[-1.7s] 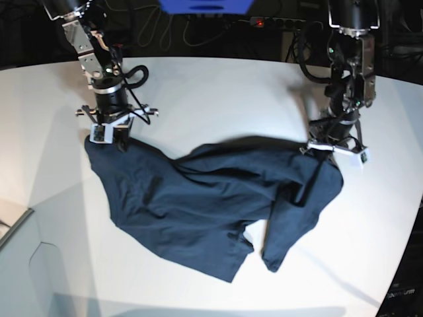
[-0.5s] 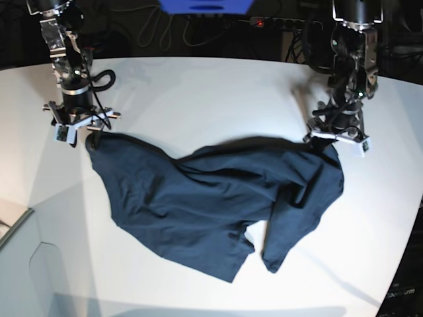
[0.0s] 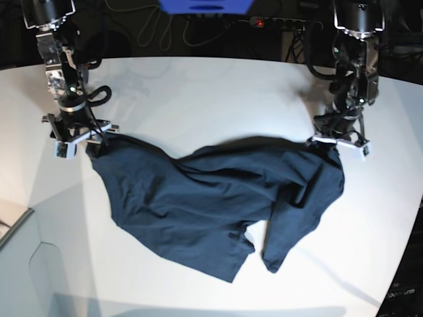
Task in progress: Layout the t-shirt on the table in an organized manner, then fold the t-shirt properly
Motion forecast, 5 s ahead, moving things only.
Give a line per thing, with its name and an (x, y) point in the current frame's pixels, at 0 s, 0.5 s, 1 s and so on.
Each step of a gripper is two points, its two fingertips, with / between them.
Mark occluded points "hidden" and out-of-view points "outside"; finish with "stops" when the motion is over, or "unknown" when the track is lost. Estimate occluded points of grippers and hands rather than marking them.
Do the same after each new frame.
dark blue t-shirt: (213, 197) (220, 203) (226, 205) (218, 205) (217, 204) (216, 203) (215, 203) (216, 204) (215, 196) (213, 187) (213, 186)
robot's left gripper: (326, 147)/(325, 147) (353, 160)/(352, 160) (377, 164)/(376, 165) (370, 159)/(370, 159) (371, 164)/(370, 165) (370, 162)/(369, 162) (370, 162)/(369, 162) (370, 161)/(369, 161) (366, 155)/(365, 156) (345, 131)/(345, 132) (347, 144)/(328, 161)
robot's right gripper: (96, 157)/(77, 154) (117, 147)/(115, 147) (74, 208)/(72, 207) (91, 242)/(89, 242) (112, 248)/(95, 244) (110, 208)/(90, 205) (111, 191)/(91, 187) (123, 190)/(112, 188) (109, 186)/(107, 186) (52, 179)/(50, 178) (55, 197)/(54, 197)

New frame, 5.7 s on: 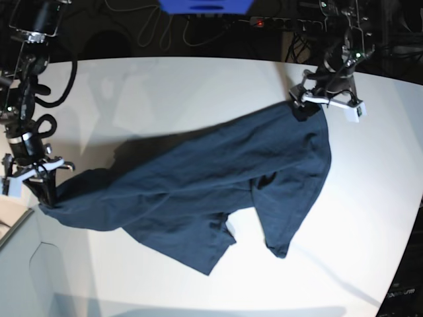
dark blue t-shirt: (213, 184) (212, 185) (211, 187) (209, 200) (208, 205) (208, 205) (208, 205) (208, 205) (214, 200) (217, 197) (218, 197)
robot's left gripper: (321, 101)/(300, 115) (311, 131)/(311, 131) (314, 158)/(313, 159) (346, 174)/(345, 174) (332, 208)/(332, 209) (348, 196)/(337, 210) (338, 175)/(327, 189) (317, 192)/(316, 193) (339, 175)/(339, 176) (334, 129)/(334, 129) (333, 181)/(332, 181)
robot's right gripper: (52, 205)/(51, 205) (52, 203)/(51, 203) (54, 208)/(53, 207) (51, 242)/(50, 242) (67, 244)/(66, 244) (68, 245)/(67, 244) (75, 243)/(74, 242) (75, 238)/(73, 238) (69, 249)/(68, 249) (69, 255)/(68, 255) (81, 251)/(80, 251)

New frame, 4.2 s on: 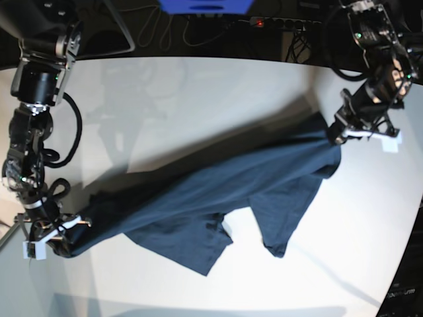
dark blue t-shirt: (217, 197) (218, 197) (218, 197) (218, 196) (218, 195) (217, 195) (217, 196) (216, 195) (214, 194) (196, 181) (191, 171)
robot's left gripper: (335, 141)/(334, 141) (331, 150)/(331, 150) (330, 174)/(330, 175) (353, 190)/(349, 197) (323, 134)/(319, 141) (329, 134)/(319, 145) (328, 143)/(316, 153) (310, 146)/(308, 148) (323, 133)/(322, 133) (337, 108)/(337, 108) (338, 93)/(338, 93)
robot's right gripper: (69, 253)/(67, 253) (79, 255)/(78, 255) (81, 249)/(80, 249) (82, 245)/(80, 245) (83, 241)/(82, 241) (84, 234)/(83, 234) (84, 234)/(83, 234) (83, 234)/(81, 234) (72, 228)/(71, 228) (32, 189)/(31, 189) (33, 159)/(32, 159)

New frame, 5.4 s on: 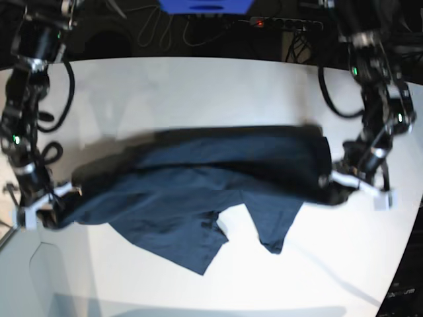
dark blue t-shirt: (202, 187) (192, 259) (153, 290) (119, 276) (112, 239) (111, 213) (111, 206) (111, 206) (111, 206) (111, 204) (119, 197)
robot's left gripper: (333, 200)/(332, 200) outside outside (304, 273)/(304, 273) (304, 208)/(296, 211) (251, 207)/(238, 218) (239, 204)/(223, 210) (258, 216)/(242, 223) (257, 213)/(241, 220) (249, 211)/(248, 211) (256, 205)/(255, 205)
robot's right gripper: (57, 224)/(55, 224) outside outside (44, 253)/(43, 253) (24, 163)/(22, 163) (18, 120)/(16, 120) (19, 116)/(18, 116) (19, 117)/(18, 117) (19, 117)/(18, 116) (21, 108)/(20, 108) (22, 119)/(21, 118)

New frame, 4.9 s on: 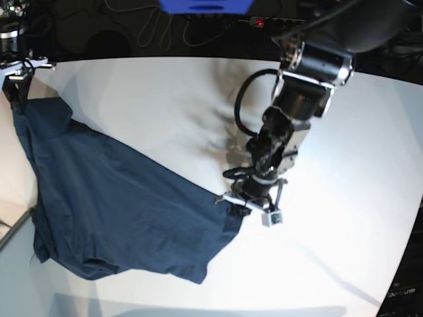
dark blue t-shirt: (111, 201) (142, 185) (147, 173) (149, 168) (149, 168) (149, 170) (157, 214) (188, 275) (178, 282) (191, 229) (200, 191)
robot's left gripper: (245, 214)/(244, 214) (297, 172)/(296, 172) (297, 116)/(296, 116) (304, 111)/(287, 119) (309, 122)/(293, 130) (294, 143)/(293, 143) (300, 242)/(299, 243) outside outside (372, 216)/(372, 217) (371, 135)/(371, 135)
robot's right gripper: (22, 111)/(20, 111) (24, 127)/(23, 127) (25, 126)/(23, 126) (25, 126)/(23, 126) (25, 125)/(24, 125) (30, 133)/(29, 132) (41, 228)/(40, 228) outside outside (54, 191)/(52, 191) (64, 128)/(62, 128)

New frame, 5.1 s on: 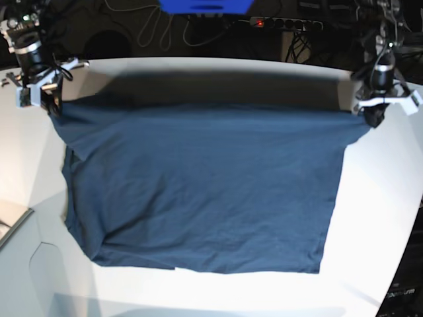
dark blue t-shirt: (201, 184) (200, 166) (198, 159) (198, 170) (200, 186) (200, 188) (200, 189) (200, 190) (200, 190) (201, 187) (202, 179)
robot's left gripper: (375, 125)/(374, 125) (374, 108)/(374, 108) (370, 104)/(369, 105) (371, 124)/(370, 125) (359, 160)/(359, 161) (360, 186)/(359, 187) (360, 164)/(347, 177) (357, 138)/(345, 150) (339, 145)/(333, 150) (335, 146)/(334, 147) (354, 137)/(353, 138)
robot's right gripper: (58, 114)/(57, 114) (54, 93)/(53, 93) (63, 80)/(61, 80) (58, 114)/(56, 114) (75, 172)/(74, 172) (75, 188)/(74, 188) (83, 189)/(64, 190) (81, 162)/(61, 163) (67, 144)/(47, 143) (63, 141)/(58, 141) (42, 137)/(41, 137)

